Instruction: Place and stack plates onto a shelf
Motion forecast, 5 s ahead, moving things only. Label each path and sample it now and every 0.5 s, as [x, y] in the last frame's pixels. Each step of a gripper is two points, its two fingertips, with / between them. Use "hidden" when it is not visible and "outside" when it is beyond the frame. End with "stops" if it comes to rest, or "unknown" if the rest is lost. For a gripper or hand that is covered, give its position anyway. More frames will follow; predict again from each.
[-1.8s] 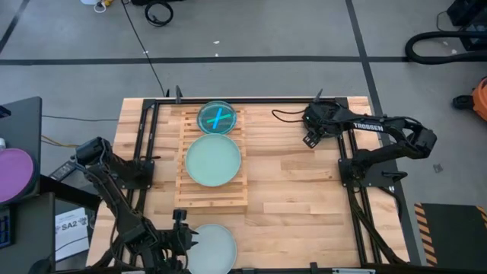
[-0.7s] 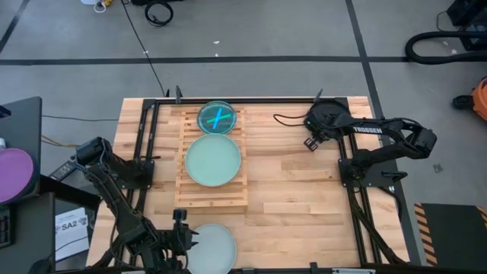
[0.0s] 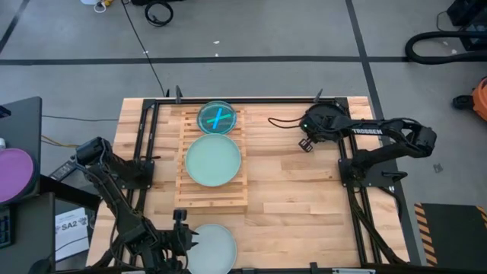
black plate: [326, 120] [308, 118] [291, 115] [273, 108] [259, 109] [251, 121] [250, 136] [250, 149] [250, 158] [248, 162] [246, 166]
robot's left gripper: [198, 235]/[198, 243] [198, 235]/[198, 244] [198, 235]/[198, 244] [198, 235]/[198, 244] [201, 241]/[199, 250] [200, 251]/[197, 261] [218, 220]/[216, 232] [237, 169]/[236, 180] [237, 162]/[235, 171] [234, 165]/[231, 174] [231, 173]/[228, 182]
robot's right gripper: [312, 136]/[312, 135] [296, 130]/[296, 129] [281, 126]/[281, 126] [269, 122]/[269, 121] [260, 127]/[260, 126] [257, 144]/[257, 143] [260, 160]/[260, 159] [266, 175]/[265, 174] [269, 181]/[269, 180] stops

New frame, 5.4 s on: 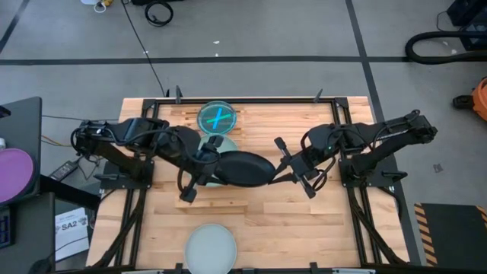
black plate: [244, 169] [244, 165] [229, 155] [215, 147] [214, 152] [214, 154] [216, 156] [218, 159] stops
robot's left gripper: [230, 177]/[228, 181] [229, 179]/[228, 180] [226, 171]/[226, 173] [213, 166]/[213, 168] [218, 171]/[218, 172] [217, 171]/[217, 173] [218, 169]/[217, 175] [218, 174]/[217, 184] [200, 212]/[199, 222] [176, 242]/[180, 250] [175, 254]/[180, 262]
robot's right gripper: [268, 184]/[267, 182] [267, 181]/[264, 176] [271, 167]/[268, 156] [286, 162]/[284, 151] [283, 164]/[280, 153] [283, 164]/[280, 154] [282, 164]/[280, 154] [277, 168]/[275, 157] [270, 173]/[268, 163] stops

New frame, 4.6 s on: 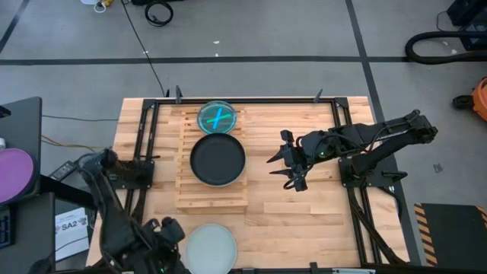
light gray plate: [210, 250] [210, 250] [210, 250] [210, 250] [210, 250] [210, 251] [209, 252] [207, 258] [204, 268] [205, 272] [201, 272]
robot's left gripper: [174, 247]/[179, 255] [175, 253]/[181, 260] [165, 236]/[169, 244] [174, 241]/[179, 247] [182, 243]/[187, 248] [186, 239]/[191, 243] [187, 241]/[190, 243] [188, 244]/[189, 244] [185, 257]/[185, 257] [186, 272]/[187, 272] [185, 270]/[185, 270]
robot's right gripper: [270, 173]/[267, 163] [270, 173]/[267, 163] [270, 173]/[267, 163] [270, 173]/[267, 163] [270, 173]/[267, 163] [270, 173]/[267, 163] [270, 173]/[267, 163] [270, 173]/[267, 163] [270, 173]/[267, 163] [268, 171]/[266, 161] [251, 150]/[252, 141]

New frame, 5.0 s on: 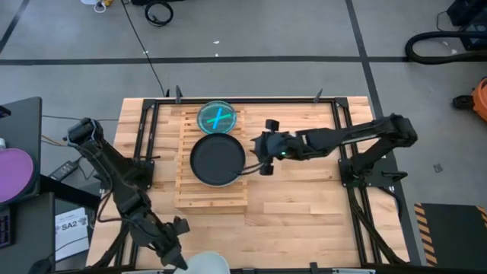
light gray plate: [201, 272] [198, 270] [195, 267] [198, 243] [206, 203] [214, 164] stops
robot's left gripper: [185, 270]/[185, 270] [185, 270]/[185, 271] [182, 270]/[183, 270] [185, 234]/[185, 234] [194, 180]/[194, 180] [193, 165]/[194, 165] [189, 164]/[190, 164] [189, 164]/[191, 164] [188, 163]/[192, 162] [186, 161]/[189, 160] [186, 165]/[189, 165]
robot's right gripper: [251, 150]/[252, 141] [243, 147]/[244, 138] [242, 153]/[243, 144] [259, 144]/[259, 135] [272, 145]/[273, 135] [272, 151]/[272, 142] stops

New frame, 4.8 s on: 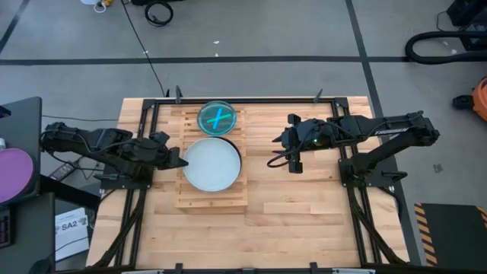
robot's left gripper: [186, 165]/[189, 164] [188, 161]/[191, 161] [183, 158]/[186, 157] [184, 150]/[186, 153] [185, 139]/[185, 146] [167, 142]/[167, 148] [176, 151]/[176, 156] [183, 151]/[184, 156] stops
robot's right gripper: [273, 152]/[273, 142] [273, 152]/[273, 142] [273, 152]/[273, 142] [271, 151]/[271, 142] [267, 149]/[267, 139] [271, 150]/[270, 141] [295, 138]/[293, 128] [304, 133]/[302, 123] [309, 135]/[308, 126] [315, 141]/[314, 133] [309, 144]/[308, 137]

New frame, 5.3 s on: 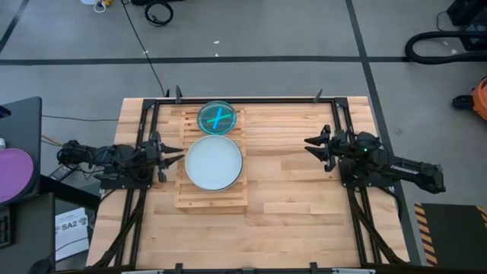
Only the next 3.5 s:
robot's left gripper: [183, 150]/[184, 155] [184, 155]/[184, 160] [188, 161]/[188, 166] [188, 159]/[188, 164] [190, 155]/[190, 160] stops

